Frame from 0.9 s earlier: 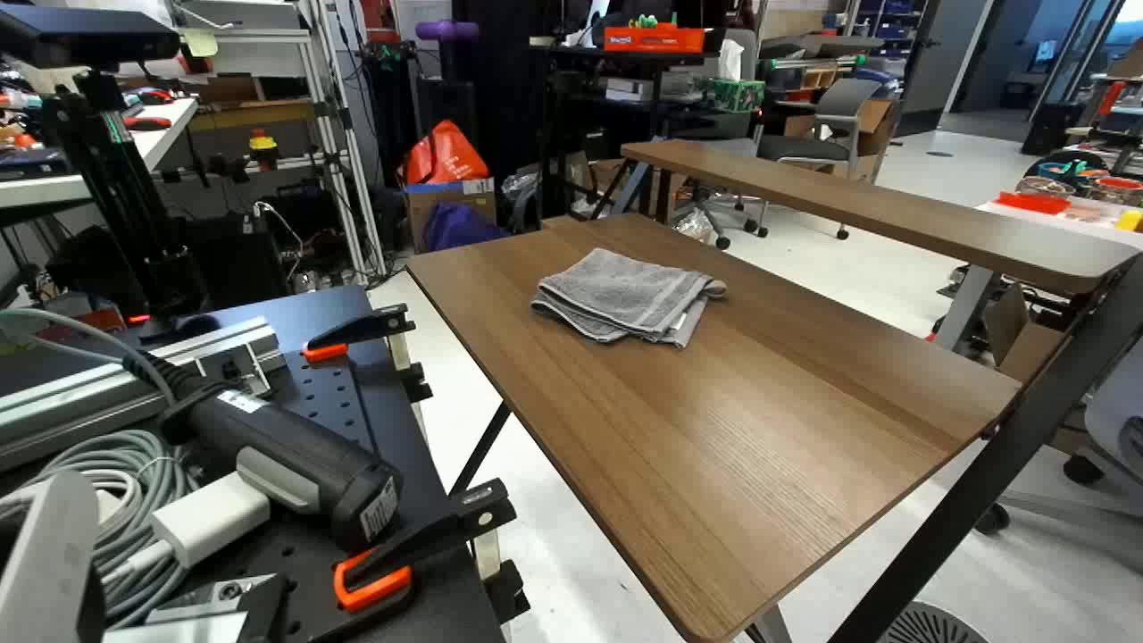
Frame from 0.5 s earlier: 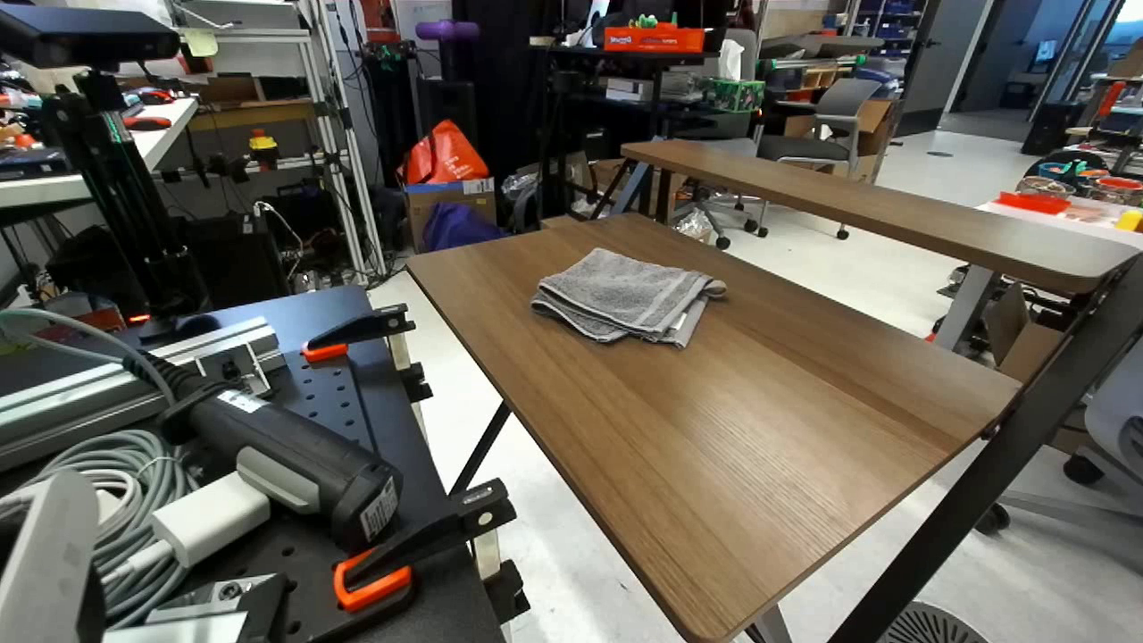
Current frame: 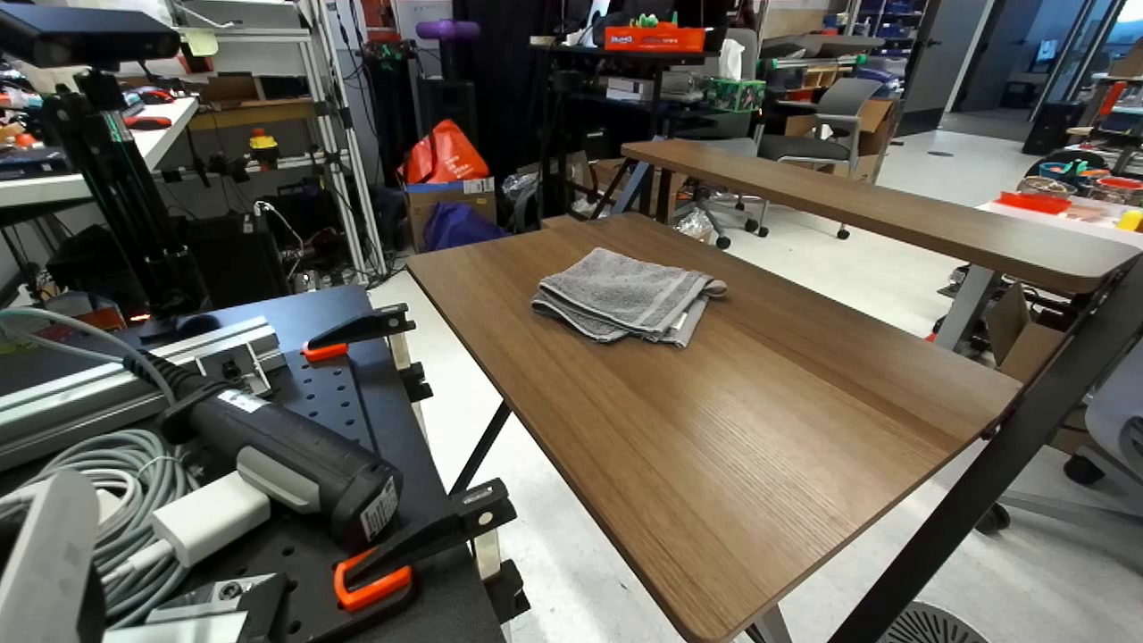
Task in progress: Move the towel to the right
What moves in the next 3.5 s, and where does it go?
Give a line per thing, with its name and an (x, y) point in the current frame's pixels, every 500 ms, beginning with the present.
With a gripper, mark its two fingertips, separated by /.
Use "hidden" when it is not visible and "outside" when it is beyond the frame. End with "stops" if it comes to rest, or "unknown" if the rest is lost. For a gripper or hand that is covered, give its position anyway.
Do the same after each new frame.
folded gray towel: (627, 296) (627, 296) (627, 296) (627, 296) (628, 297) (642, 308) (698, 359) (743, 400)
gripper: outside (472, 82)/(483, 76) (566, 188)/(572, 157) (606, 257)/(612, 220) (606, 297)/(616, 260) (613, 321)/(626, 285) (654, 361)/(672, 323) (708, 412)/(733, 366)

